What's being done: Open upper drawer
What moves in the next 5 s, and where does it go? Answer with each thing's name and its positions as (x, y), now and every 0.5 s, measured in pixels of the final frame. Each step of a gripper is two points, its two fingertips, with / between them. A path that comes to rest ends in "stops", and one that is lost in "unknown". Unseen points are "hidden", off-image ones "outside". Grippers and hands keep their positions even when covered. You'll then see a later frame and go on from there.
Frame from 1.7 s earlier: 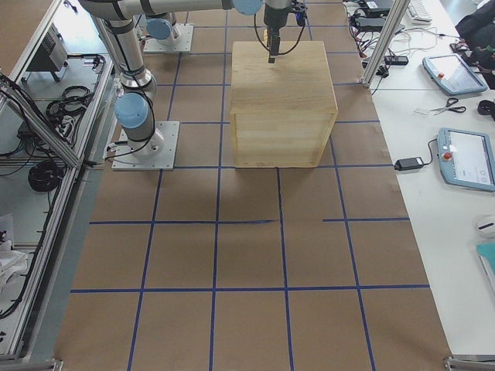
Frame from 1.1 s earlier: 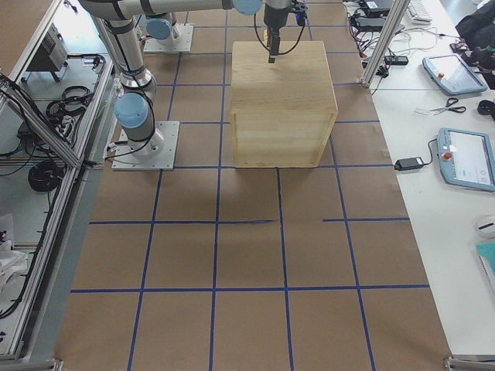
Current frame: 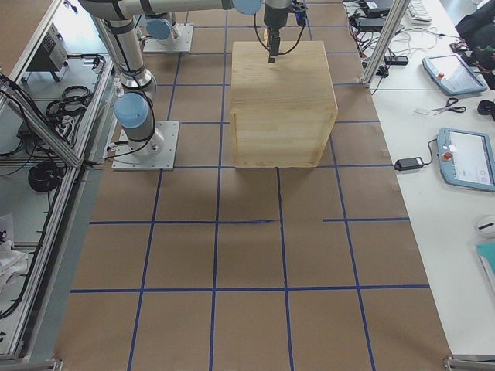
robot's left gripper: outside outside outside outside (277, 7)/(280, 13) (275, 24)/(277, 30) (272, 35)/(274, 42) (273, 41)/(274, 48) stops

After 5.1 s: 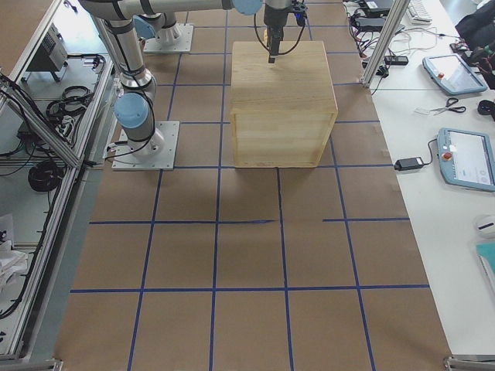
wooden upper drawer: hidden hidden (279, 69) (279, 67) (279, 64) (278, 61) (278, 59) (278, 57) (278, 56) stops
robot's left gripper: (275, 41)/(276, 49) (276, 38)/(277, 47) (277, 38)/(277, 47) (280, 35)/(280, 43) (281, 32)/(281, 41) (283, 29)/(283, 38) (283, 27)/(283, 37) (284, 25)/(283, 34) (283, 24)/(283, 34) (283, 23)/(282, 32) (283, 20)/(282, 29)

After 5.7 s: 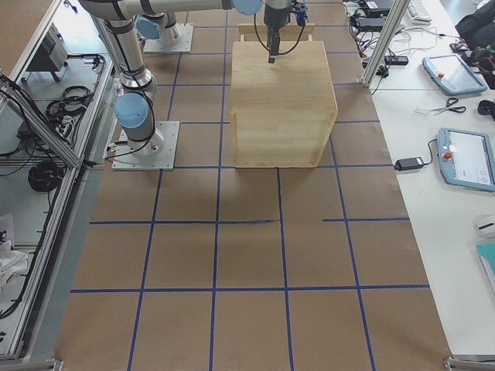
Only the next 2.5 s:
robot's left gripper: (283, 17)/(281, 27) (283, 16)/(281, 26) (283, 11)/(281, 21) outside/(281, 1) outside outside

